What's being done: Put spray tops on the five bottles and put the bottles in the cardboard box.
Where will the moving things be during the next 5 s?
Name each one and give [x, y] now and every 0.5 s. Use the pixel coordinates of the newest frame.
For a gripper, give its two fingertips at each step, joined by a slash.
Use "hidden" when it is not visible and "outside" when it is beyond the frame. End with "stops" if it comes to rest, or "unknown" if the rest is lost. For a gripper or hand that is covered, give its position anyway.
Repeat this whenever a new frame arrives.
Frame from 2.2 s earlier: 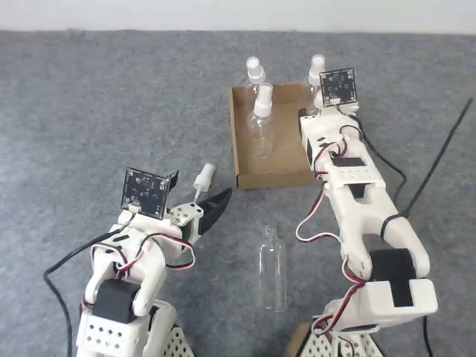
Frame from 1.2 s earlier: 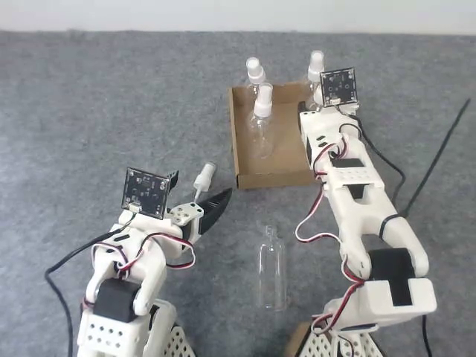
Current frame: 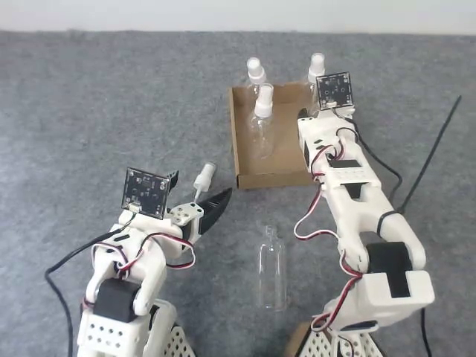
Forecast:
left gripper: [178, 170]/[232, 188] [178, 170]/[232, 188] [178, 170]/[232, 188] [178, 170]/[232, 188] [177, 170]/[227, 186] [144, 166]/[188, 168] [123, 164]/[165, 158] [123, 164]/[165, 158] [123, 163]/[165, 158] [135, 167]/[176, 165] [162, 181]/[202, 184]
right gripper: [303, 109]/[337, 107] [303, 109]/[346, 106] [304, 104]/[355, 99] [309, 88]/[362, 85] [290, 111]/[346, 99] [256, 209]/[300, 187] [252, 262]/[289, 242] [259, 270]/[290, 255] [295, 255]/[323, 245] [364, 227]/[392, 222] [416, 216]/[443, 216]

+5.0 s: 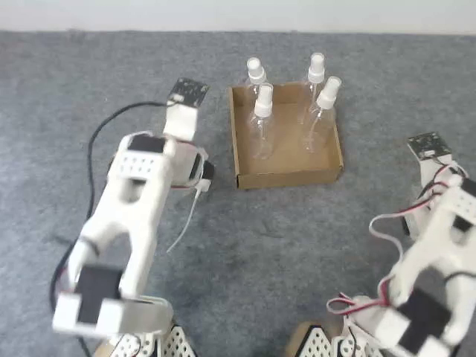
clear plastic bottle: hidden hidden hidden hidden hidden hidden hidden hidden hidden [222, 217] [231, 204]
white spray top with tube: [196, 196] [186, 196] [176, 196] [173, 198] [172, 201] [171, 203] [156, 159] [150, 129] [157, 128] [164, 127] [200, 152]
left gripper: [162, 181]/[202, 184] [167, 180]/[194, 182] [172, 179]/[186, 181] [173, 181]/[185, 183] [174, 185]/[185, 187] [173, 186]/[184, 188] [153, 133]/[170, 133] [141, 96]/[162, 94] [142, 92]/[163, 91] [144, 89]/[163, 87] [186, 118]/[204, 120]
right gripper: [416, 216]/[443, 216] [414, 214]/[441, 215] [412, 212]/[439, 214] [408, 204]/[436, 206] [405, 194]/[432, 197] [413, 167]/[441, 170] [347, 156]/[379, 149] [276, 170]/[308, 154] [236, 188]/[267, 169] [197, 207]/[227, 184] [197, 196]/[222, 170]

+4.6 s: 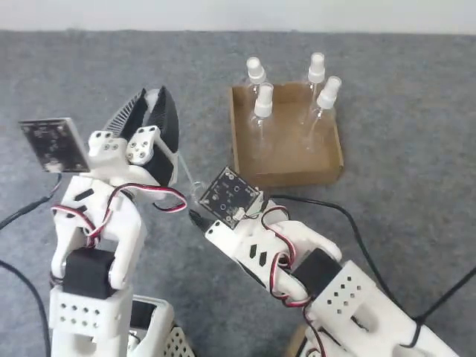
clear plastic bottle: [222, 217] [234, 201] [234, 204] [235, 205] [235, 205] [235, 205] [235, 205] [238, 202] [260, 180] [289, 144] [296, 129]
white spray top with tube: [166, 126] [209, 158] [205, 168] [207, 170] [204, 166] [207, 169] [216, 177] [221, 174] [249, 149] [284, 112] [295, 97]
left gripper: [144, 89]/[164, 86] [196, 126]/[214, 128] [187, 114]/[227, 121] [195, 125]/[217, 127] [170, 106]/[196, 108] [159, 106]/[186, 107] [170, 124]/[194, 126] [169, 125]/[192, 129] [151, 139]/[175, 140] [147, 158]/[169, 159] [148, 157]/[170, 158]
right gripper: [190, 210]/[219, 187] [199, 193]/[222, 165] [199, 193]/[226, 168] [199, 194]/[226, 170] [199, 193]/[226, 169] [199, 193]/[225, 169] [199, 193]/[226, 169] [205, 189]/[232, 167] [230, 161]/[261, 143] [262, 121]/[296, 108] [274, 103]/[306, 94]

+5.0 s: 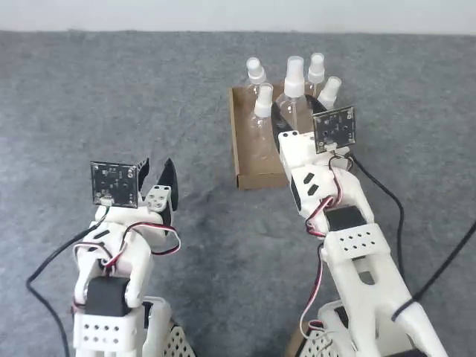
clear plastic bottle: [296, 129] [296, 139] [297, 147] [299, 152] [301, 155] [303, 157] [303, 158] [303, 158] [308, 159] stops
white spray top with tube: [295, 97] [295, 109] [295, 119] [297, 126] [300, 131] [303, 133] [303, 134] [303, 134] [309, 136] stops
right gripper: [274, 103]/[306, 94] [275, 115]/[307, 107] [277, 125]/[308, 117] [279, 131]/[310, 123] [282, 135]/[312, 128] [285, 137]/[315, 130] [286, 137]/[315, 130] [286, 137]/[315, 130] [290, 138]/[323, 131] stops

